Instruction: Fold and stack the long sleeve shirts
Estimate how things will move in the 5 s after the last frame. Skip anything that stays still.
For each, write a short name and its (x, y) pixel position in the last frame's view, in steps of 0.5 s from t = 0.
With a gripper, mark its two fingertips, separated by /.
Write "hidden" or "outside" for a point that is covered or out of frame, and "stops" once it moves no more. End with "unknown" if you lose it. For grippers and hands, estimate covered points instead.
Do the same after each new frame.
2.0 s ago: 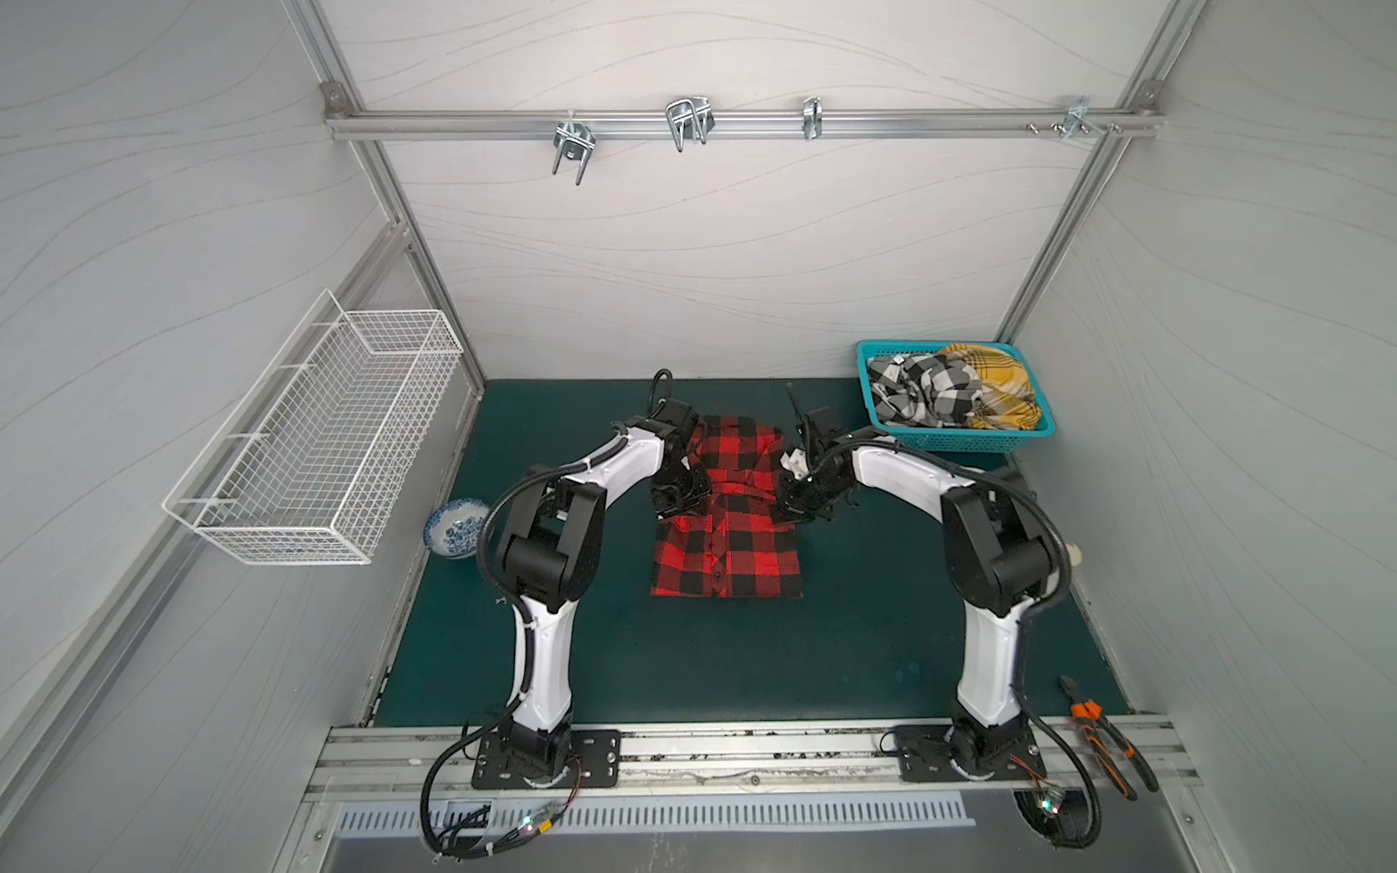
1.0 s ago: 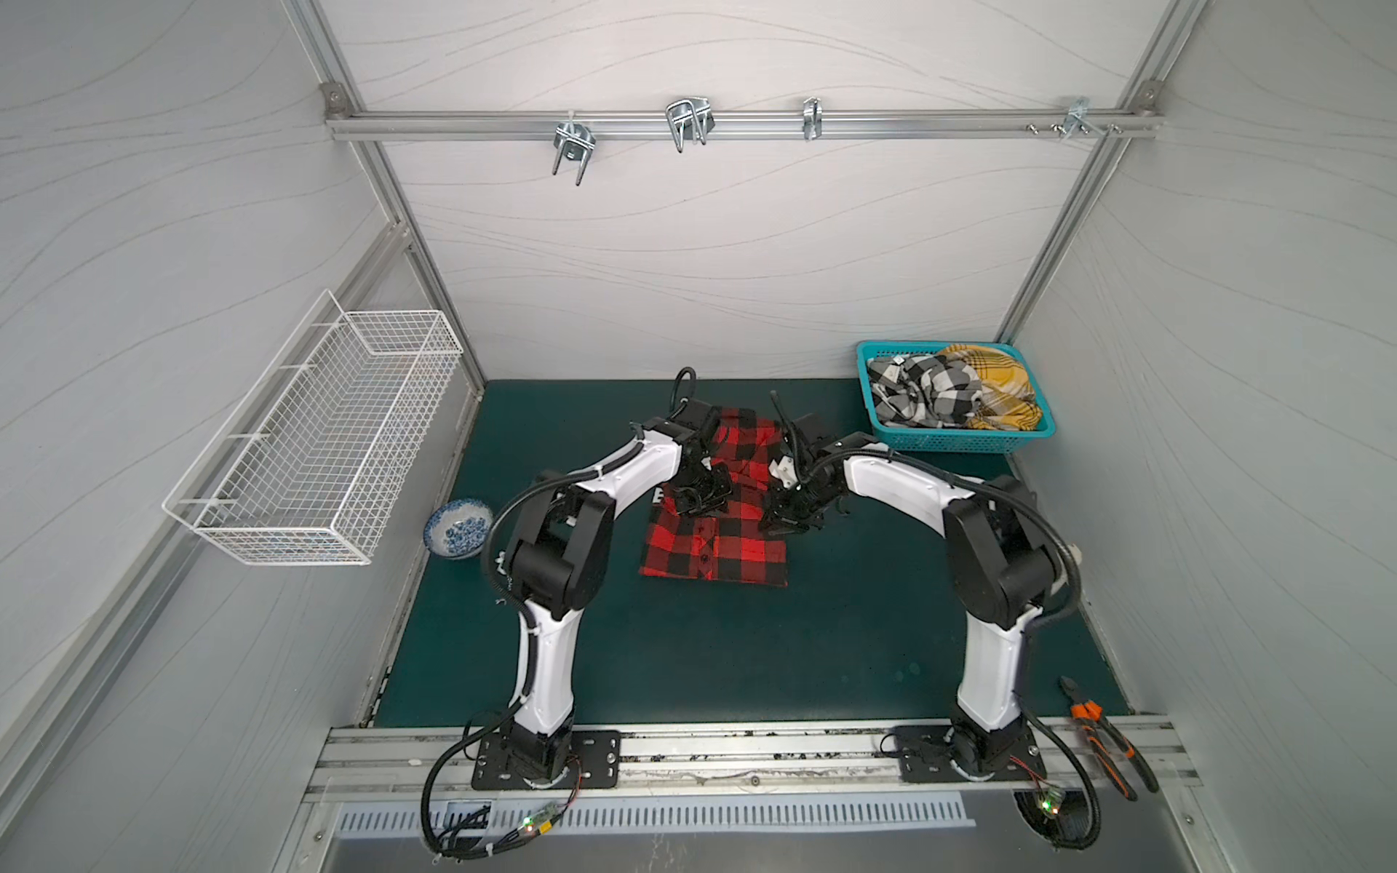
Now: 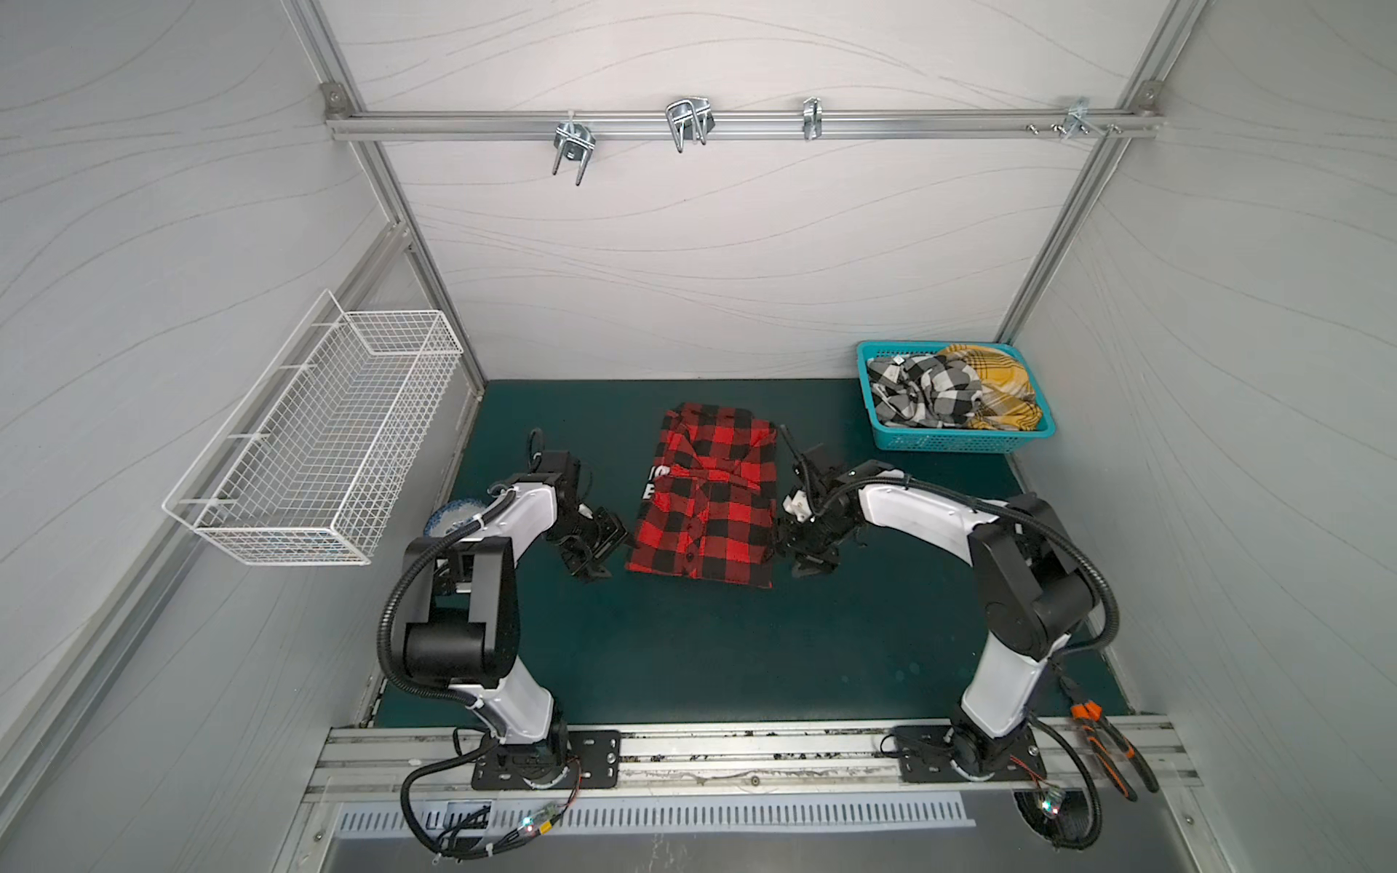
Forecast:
red and black plaid shirt: (707, 495) (707, 496) (717, 509) (731, 526) (731, 526) (731, 526) (731, 526) (731, 526) (734, 535) (742, 566) (739, 549)
left gripper: (600, 576)/(629, 539) (611, 571)/(633, 544) (634, 590)/(650, 572) (654, 623)/(672, 598) (649, 619)/(668, 587) (654, 616)/(669, 590) (658, 614)/(669, 597) (661, 611)/(668, 602) (661, 619)/(668, 610) (661, 653)/(668, 645) (658, 621)/(666, 611)
right gripper: (773, 548)/(794, 576) (761, 557)/(774, 579) (776, 573)/(786, 588) (816, 584)/(836, 610) (815, 588)/(831, 617) (809, 591)/(820, 612) (805, 592)/(813, 607) (803, 593)/(810, 602) (806, 601)/(813, 610) (825, 630)/(832, 640) (822, 571)/(832, 583)

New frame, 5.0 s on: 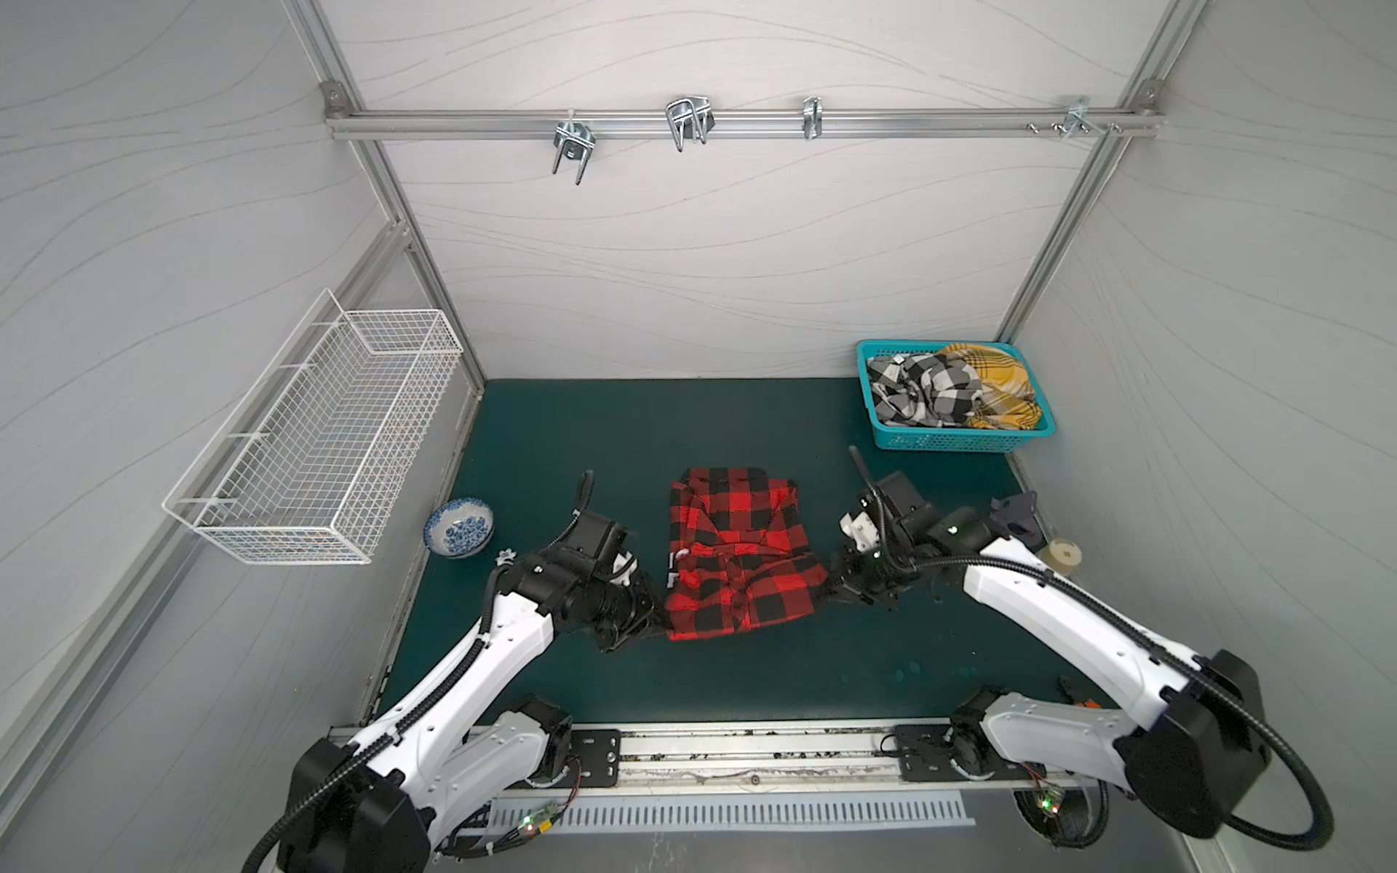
red and black plaid shirt: (740, 552) (730, 501) (727, 487) (728, 488) (731, 524) (733, 572) (734, 571) (735, 563) (735, 549) stops
left gripper: (659, 633)/(666, 624) (647, 461)/(664, 437) (673, 448)/(702, 429) (688, 489)/(719, 474) (665, 527)/(694, 507) (631, 565)/(657, 537) (645, 551)/(659, 536) (656, 525)/(662, 518) (665, 498)/(675, 487) (661, 493)/(683, 467) (664, 572)/(690, 546)
right gripper: (825, 583)/(834, 594) (782, 414)/(805, 439) (777, 418)/(800, 440) (781, 483)/(798, 501) (779, 497)/(798, 515) (775, 493)/(799, 513) (772, 496)/(786, 511) (781, 500)/(788, 508) (798, 489)/(810, 499) (810, 471)/(836, 489) (777, 530)/(799, 543)

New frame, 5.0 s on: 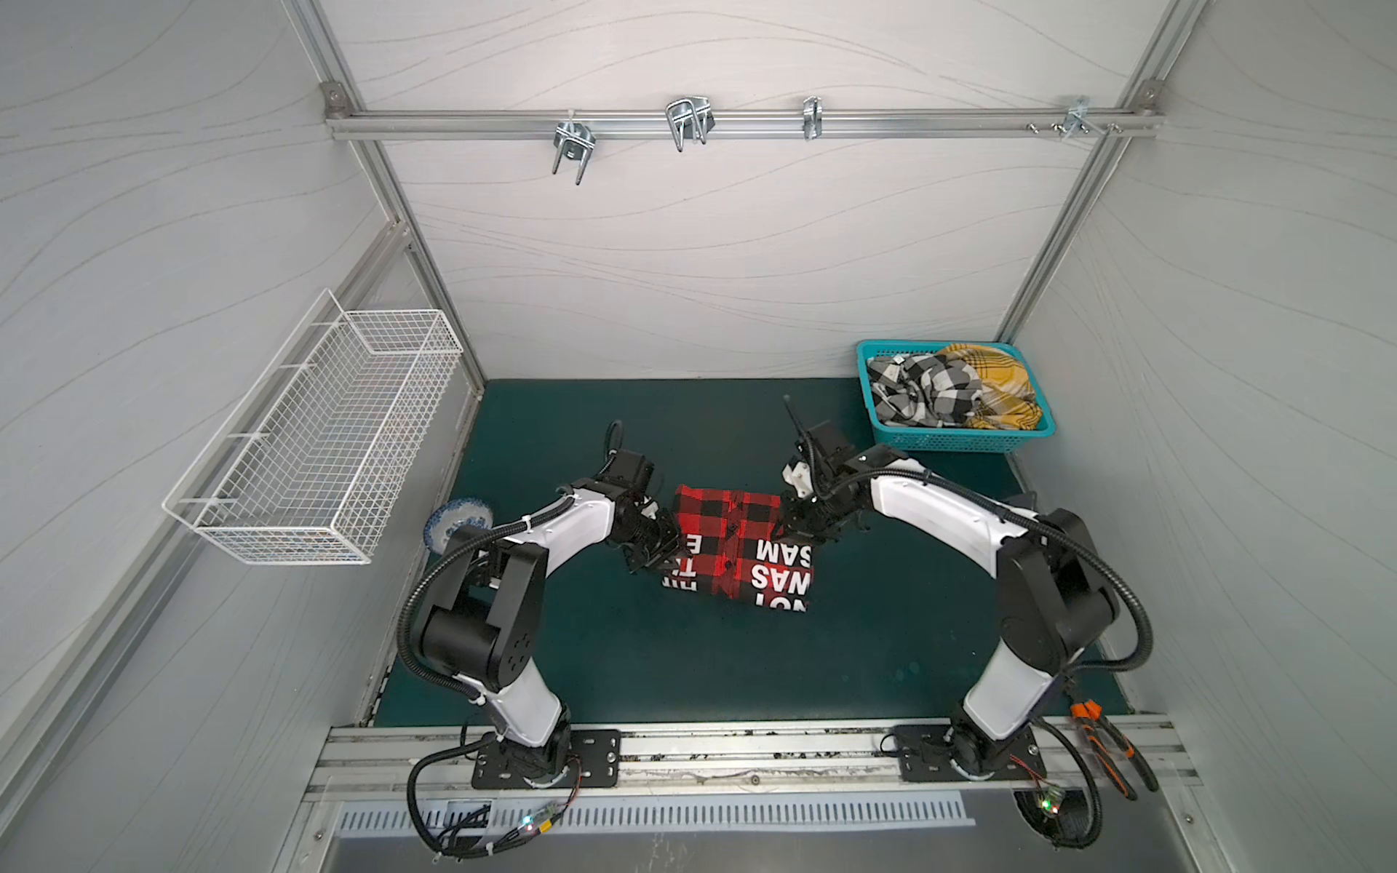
left gripper: (664, 572)/(690, 546) (674, 559)/(696, 541) (674, 530)/(701, 509) (681, 528)/(707, 515) (692, 517)/(720, 502) (696, 528)/(725, 519) (689, 555)/(718, 545) (682, 582)/(711, 571) (677, 580)/(704, 565) (667, 579)/(691, 557) (665, 584)/(687, 564)
right gripper: (777, 530)/(799, 543) (786, 559)/(803, 576) (781, 519)/(803, 533) (762, 522)/(786, 535) (744, 489)/(771, 498) (755, 511)/(779, 517) (774, 525)/(796, 534) (793, 538)/(813, 551) (808, 546)/(828, 560) (814, 530)/(835, 555) (802, 519)/(827, 547)

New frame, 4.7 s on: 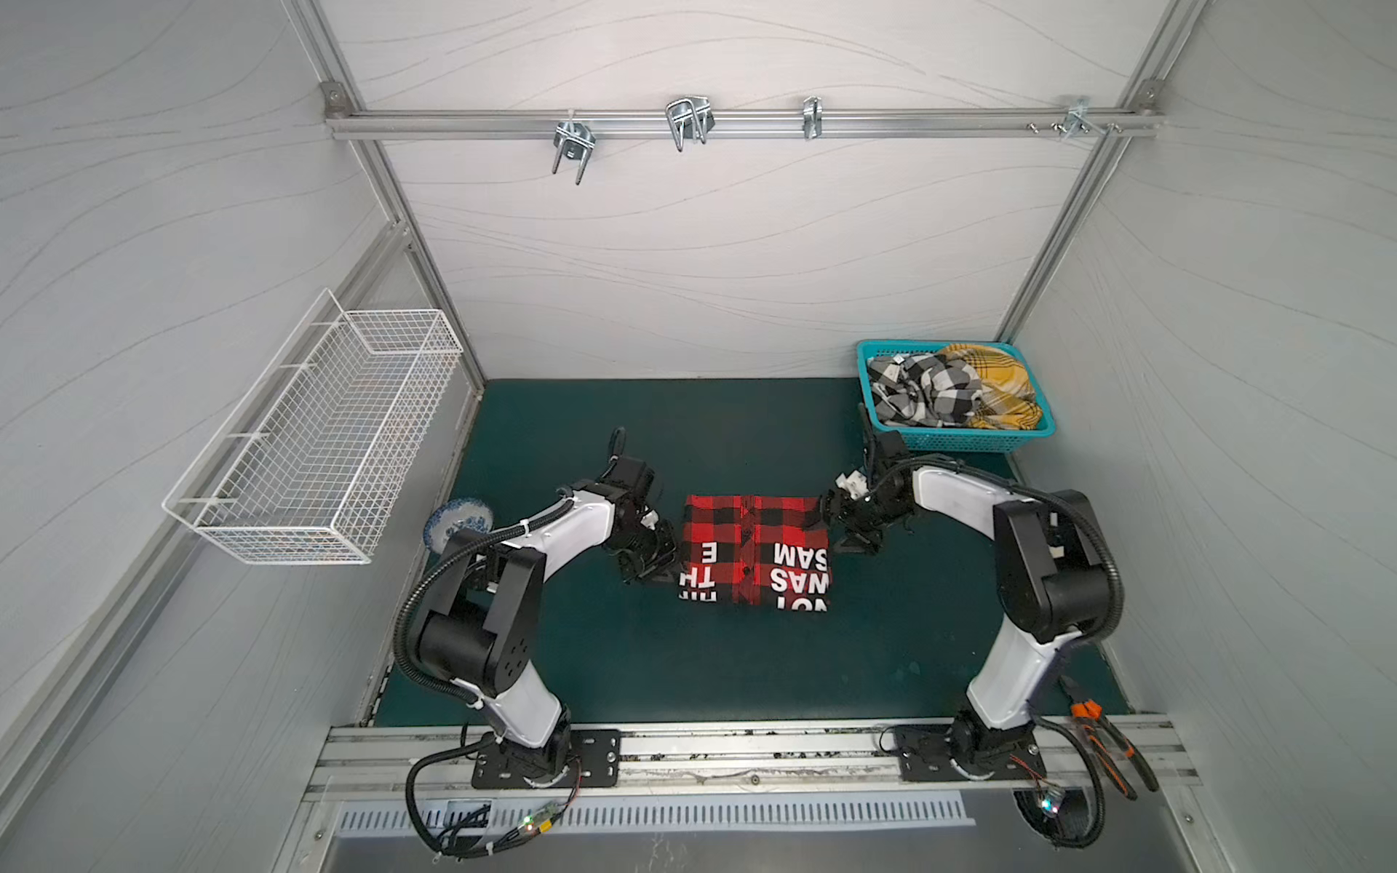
left gripper: (664, 581)/(685, 557) (666, 586)/(688, 567) (667, 585)/(688, 569) (664, 580)/(685, 563) (662, 585)/(684, 568) (645, 566)/(668, 544) (629, 549)/(654, 519) (636, 566)/(662, 530) (643, 572)/(665, 529) (659, 564)/(679, 519) (679, 550)/(698, 515)
right gripper: (814, 519)/(836, 550) (796, 518)/(823, 546) (793, 521)/(819, 548) (804, 532)/(822, 562) (793, 529)/(815, 557) (787, 525)/(812, 546) (785, 526)/(810, 541) (791, 523)/(815, 535) (793, 529)/(816, 540) stops

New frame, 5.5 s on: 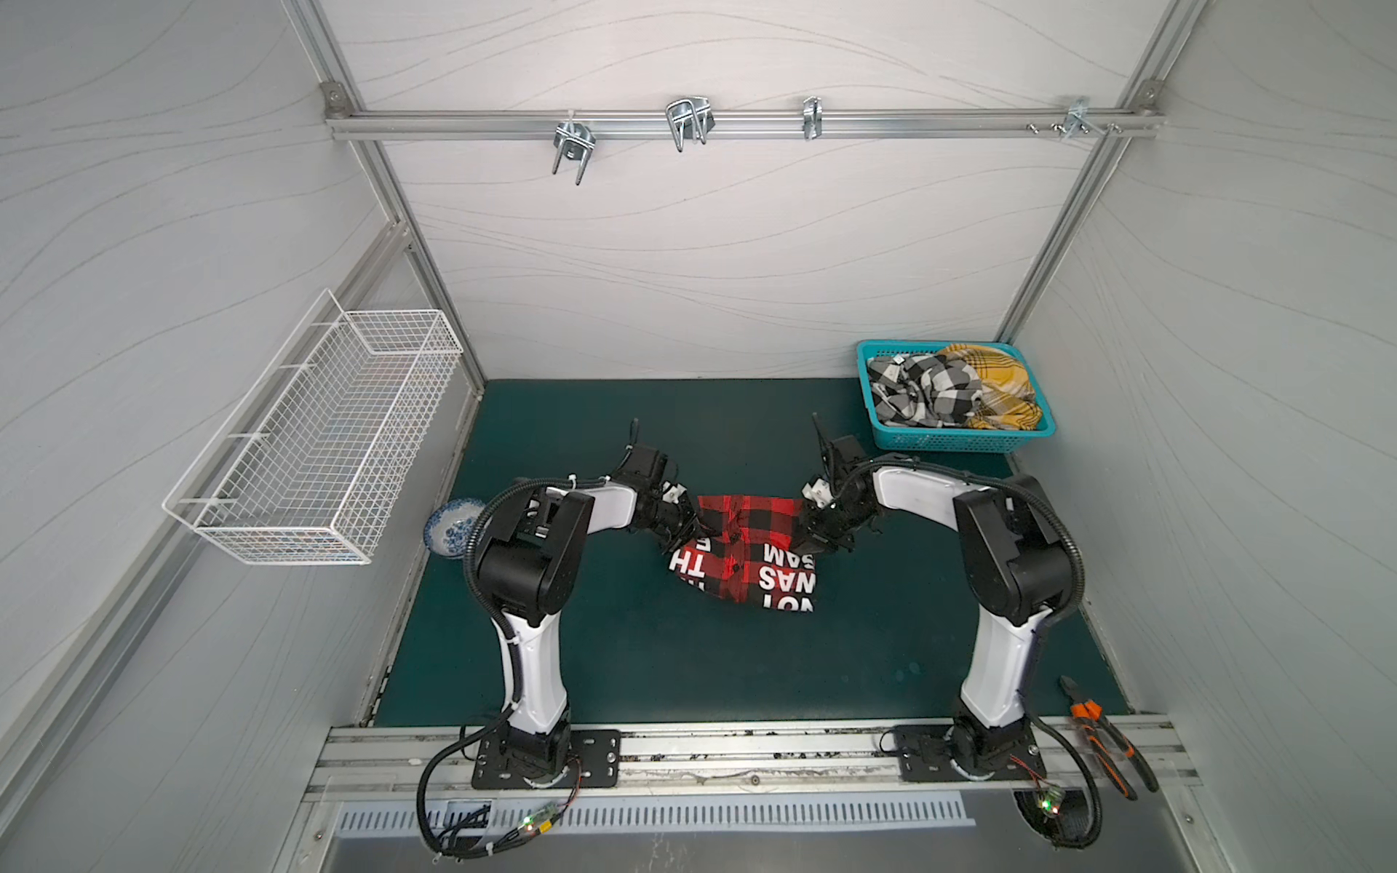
red and black plaid shirt: (747, 550) (612, 472) (639, 512) (669, 536) (686, 539) (714, 550) (723, 555) stops
left gripper: (701, 541)/(714, 528) (630, 452)/(641, 445) (780, 499)/(798, 485) (677, 505)/(703, 492) (622, 539)/(657, 522) (634, 543)/(667, 522) (642, 538)/(672, 517) stops
right gripper: (792, 539)/(812, 554) (831, 550)/(856, 565) (856, 575)/(882, 595) (827, 581)/(853, 601) (756, 520)/(783, 536) (756, 488)/(783, 503) (757, 494)/(782, 506) (751, 503)/(775, 512) stops

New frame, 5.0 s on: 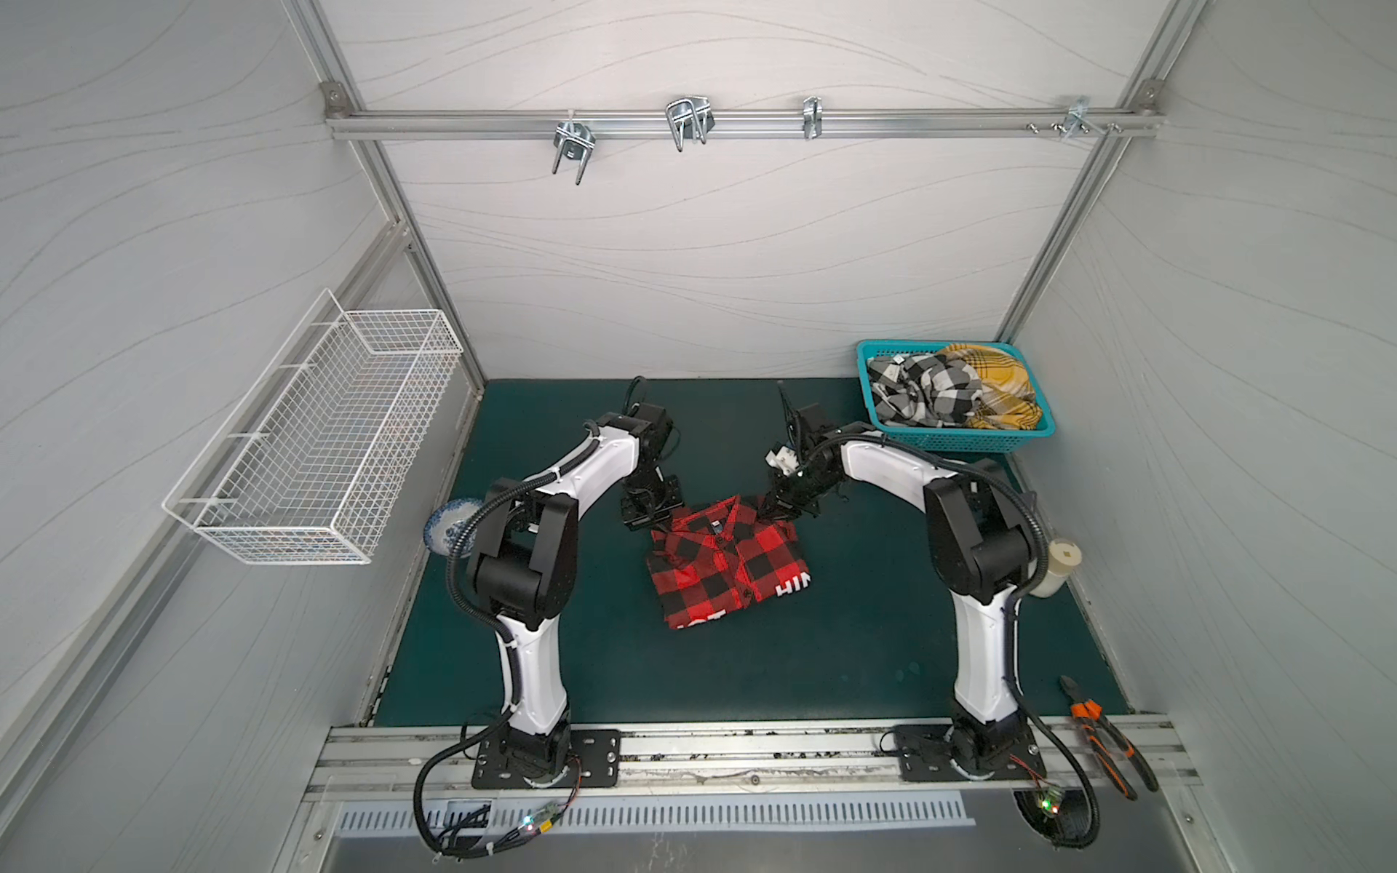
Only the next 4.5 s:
red and black plaid shirt: (727, 561) (736, 532) (732, 519) stops
left gripper: (650, 533)/(679, 513) (685, 491)/(713, 479) (671, 481)/(697, 470) (664, 500)/(690, 487) (660, 509)/(685, 498) (658, 525)/(684, 513) (651, 534)/(679, 517) (638, 520)/(665, 502) (631, 519)/(657, 499) (635, 538)/(661, 518)
right gripper: (760, 511)/(779, 522) (786, 494)/(800, 505) (783, 478)/(798, 489) (779, 491)/(797, 502) (777, 509)/(797, 520) (767, 517)/(789, 528) (770, 517)/(794, 530) (796, 512)/(818, 528) (819, 524)/(839, 540) (793, 492)/(810, 506)

